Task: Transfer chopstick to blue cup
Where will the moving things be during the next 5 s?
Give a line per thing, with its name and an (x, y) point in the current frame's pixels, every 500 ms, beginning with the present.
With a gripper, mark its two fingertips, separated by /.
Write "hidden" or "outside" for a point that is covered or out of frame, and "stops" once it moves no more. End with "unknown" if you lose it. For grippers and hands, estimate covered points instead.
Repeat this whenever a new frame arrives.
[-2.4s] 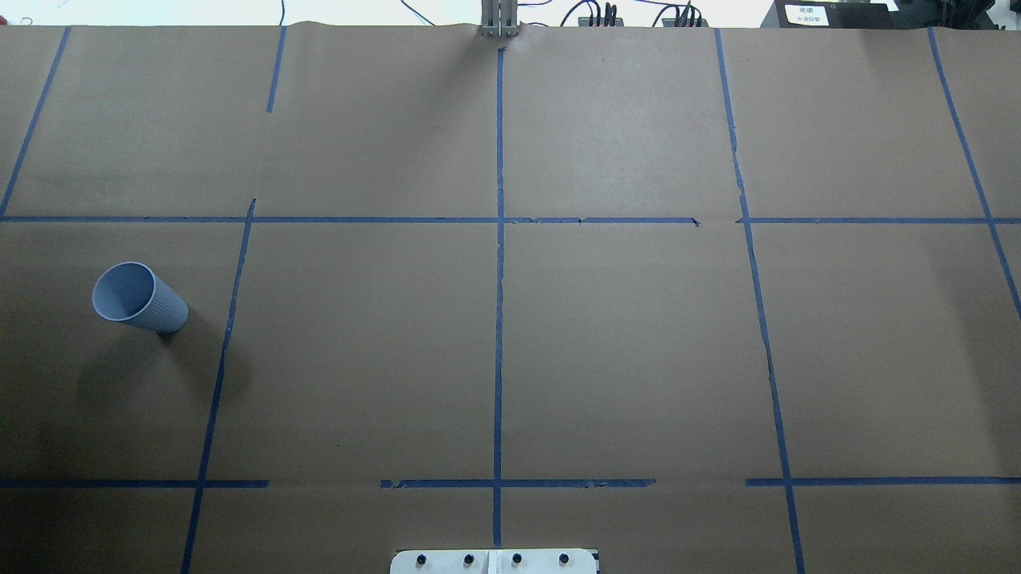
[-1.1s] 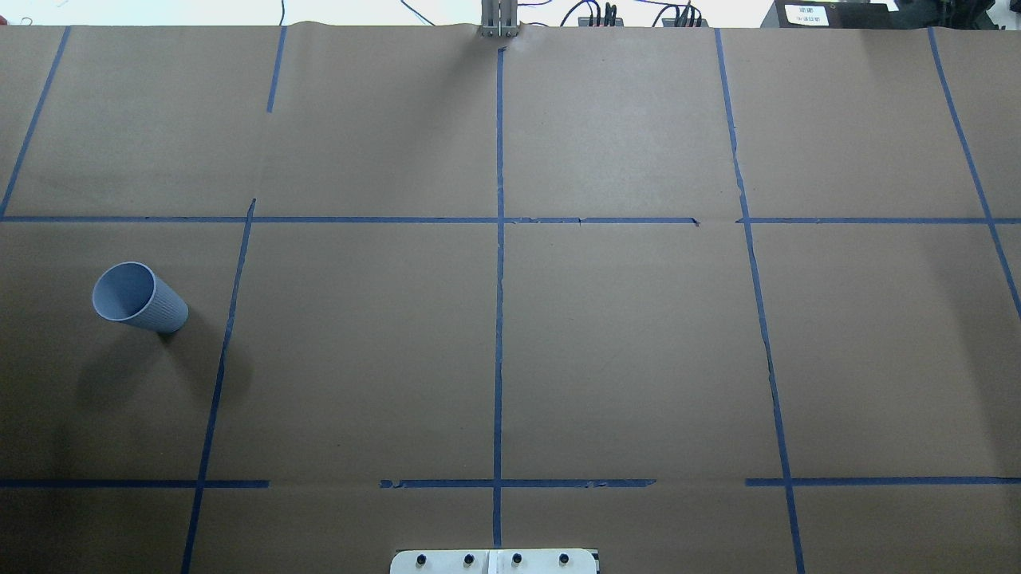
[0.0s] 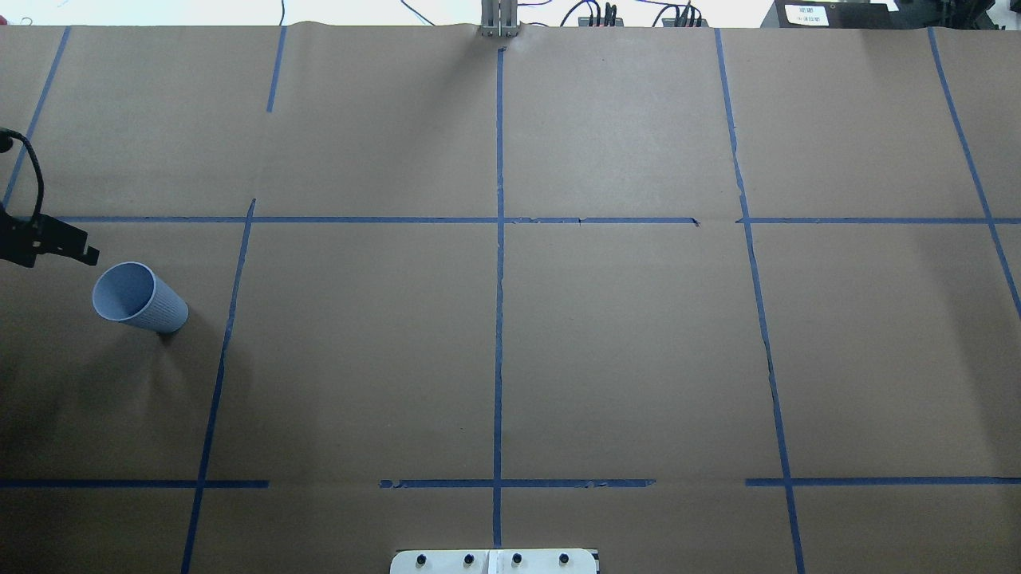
blue cup: (140, 298) (140, 298) (143, 296) (198, 253) (296, 231) (451, 249) (495, 275) (497, 289) stops
robot's left gripper: (34, 260)/(93, 258) (74, 280)/(131, 281) (103, 288)/(135, 288) (137, 271)/(140, 271) (259, 222)/(263, 222) (429, 251)/(432, 251) (468, 277)/(471, 277) (471, 288)/(476, 288) (449, 277)/(496, 270) (388, 247)/(457, 237) (340, 244)/(412, 239)

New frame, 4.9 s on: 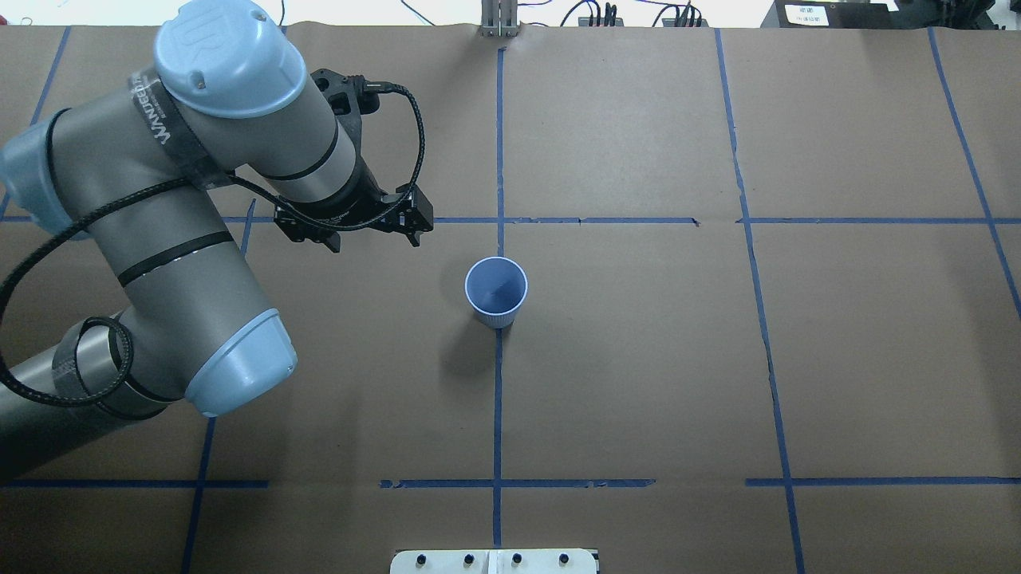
robot's left gripper: (343, 244)/(415, 239) (333, 243)/(406, 238) (271, 218)/(344, 219) (126, 171)/(200, 186) outside/(53, 162) outside outside outside outside outside outside
robot's right gripper: outside outside outside outside outside outside outside outside outside outside (1008, 68)/(1016, 70)

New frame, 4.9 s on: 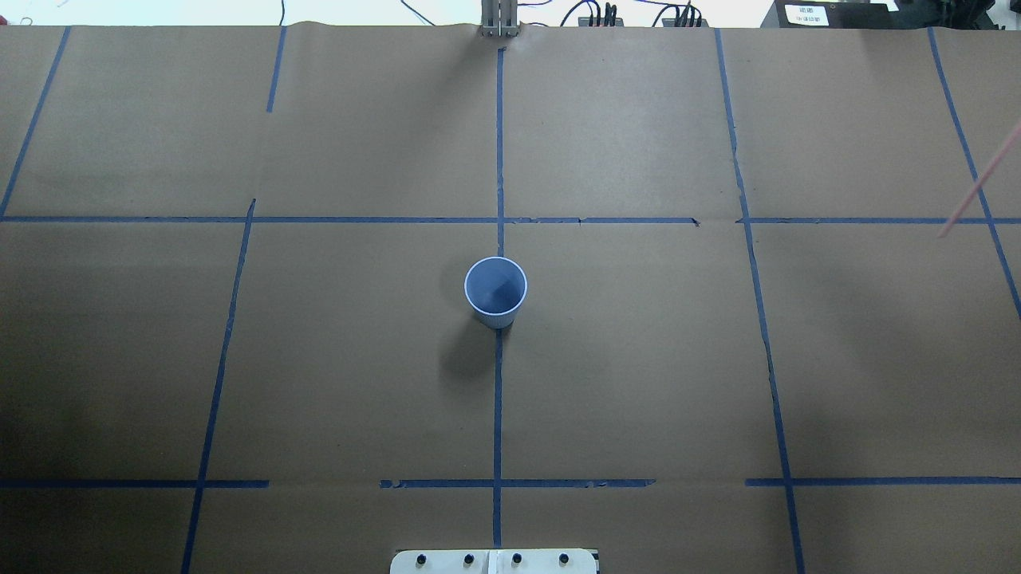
pink chopstick: (986, 175) (830, 193) (674, 210) (543, 223) (518, 229) (510, 249) (512, 256) stops
robot's right gripper: outside (835, 97)/(843, 100) (648, 156)/(656, 159) (562, 158)/(569, 160) (535, 169)/(542, 171) (523, 189)/(532, 192) (498, 181)/(546, 196) (587, 160)/(666, 179) (803, 147)/(886, 148) outside outside

